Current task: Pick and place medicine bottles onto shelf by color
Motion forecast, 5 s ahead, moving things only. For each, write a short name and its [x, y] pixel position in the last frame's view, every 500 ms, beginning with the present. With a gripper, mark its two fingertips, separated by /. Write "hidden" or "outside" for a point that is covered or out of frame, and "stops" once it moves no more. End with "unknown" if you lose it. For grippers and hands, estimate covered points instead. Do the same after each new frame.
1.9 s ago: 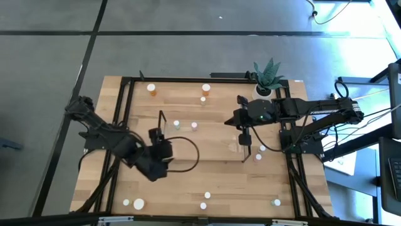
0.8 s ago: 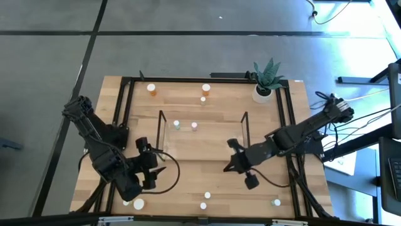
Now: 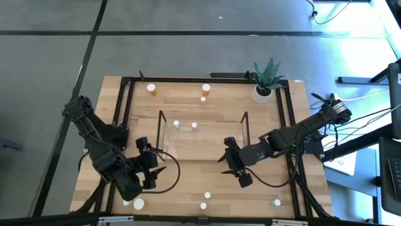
small yellow medicine bottle: [207, 195] [207, 195] [207, 195] [207, 195] [212, 195] [217, 197] stops
robot's left gripper: [163, 152]/[166, 167] [163, 152]/[166, 167] [163, 152]/[166, 167] [163, 152]/[166, 167] [164, 151]/[168, 166] [168, 147]/[172, 161] [170, 147]/[173, 161] [172, 150]/[175, 165] [174, 155]/[177, 169] stops
robot's right gripper: [221, 174]/[218, 163] [218, 187]/[211, 176] [214, 197]/[205, 188] [213, 199]/[203, 191] [222, 202]/[212, 196] [222, 195]/[213, 188] [219, 190]/[212, 181] [220, 193]/[215, 183] [223, 189]/[220, 177] [226, 197]/[221, 184] [225, 196]/[221, 184]

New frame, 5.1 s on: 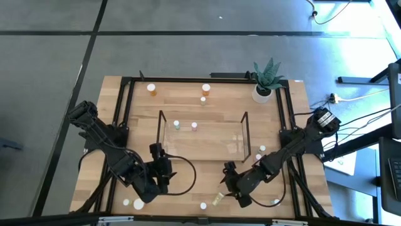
robot's right gripper: [225, 196]/[221, 184] [224, 199]/[219, 187] [222, 199]/[217, 188] [222, 199]/[218, 188] [222, 199]/[218, 188] [222, 199]/[218, 188] [223, 199]/[218, 188] [223, 199]/[219, 190] [222, 200]/[218, 192] stops

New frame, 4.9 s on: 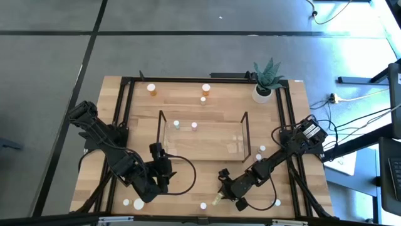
small yellow medicine bottle: [217, 198] [214, 196] [211, 193] hidden hidden hidden hidden [230, 148] [230, 148] [232, 151] [232, 152]
robot's right gripper: [221, 198]/[219, 193] [220, 198]/[218, 192] [216, 194]/[215, 189] [216, 181]/[217, 175] [223, 159]/[225, 153] [224, 143]/[228, 139] [226, 150]/[230, 146] [228, 151]/[232, 147] [228, 152]/[232, 149] [232, 155]/[236, 151] [232, 156]/[236, 152]

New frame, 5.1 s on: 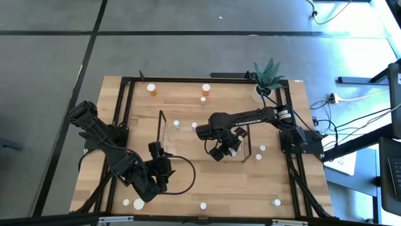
small yellow medicine bottle: [232, 152] [234, 158] [239, 170] [238, 172] [236, 177] [241, 185] [245, 184] [246, 184] [247, 184] stops
robot's right gripper: [232, 156]/[236, 153] [232, 162]/[236, 158] [241, 177]/[245, 173] [235, 172]/[238, 168] [235, 181]/[238, 177] [242, 191]/[245, 186] [247, 188]/[250, 183] [246, 187]/[249, 183] [243, 190]/[246, 185] [247, 188]/[251, 184] [253, 190]/[256, 186]

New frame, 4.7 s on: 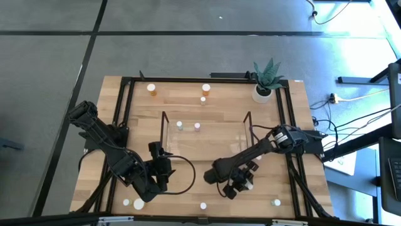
robot's left gripper: [173, 155]/[175, 170] [173, 155]/[175, 170] [173, 155]/[175, 170] [173, 155]/[175, 170] [173, 155]/[175, 170] [173, 155]/[175, 170] [173, 155]/[175, 170] [170, 161]/[171, 176] [166, 167]/[167, 182] stops
robot's right gripper: [250, 190]/[253, 186] [252, 191]/[255, 186] [251, 191]/[255, 185] [251, 189]/[255, 183] [248, 190]/[253, 183] [245, 187]/[250, 180] [229, 182]/[234, 174] [227, 195]/[232, 186] [229, 191]/[234, 182] [247, 189]/[251, 180] [251, 202]/[253, 192]

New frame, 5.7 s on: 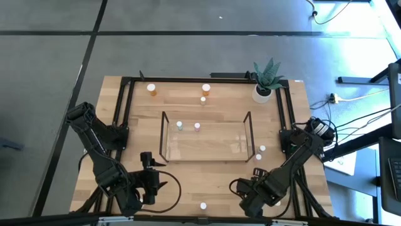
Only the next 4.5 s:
robot's right gripper: [251, 200]/[253, 191] [250, 201]/[251, 191] [247, 199]/[248, 188] [254, 196]/[255, 184] [254, 193]/[254, 182] [250, 193]/[250, 182] [250, 193]/[250, 182] [250, 192]/[250, 182] [250, 191]/[250, 184] [246, 192]/[247, 187]

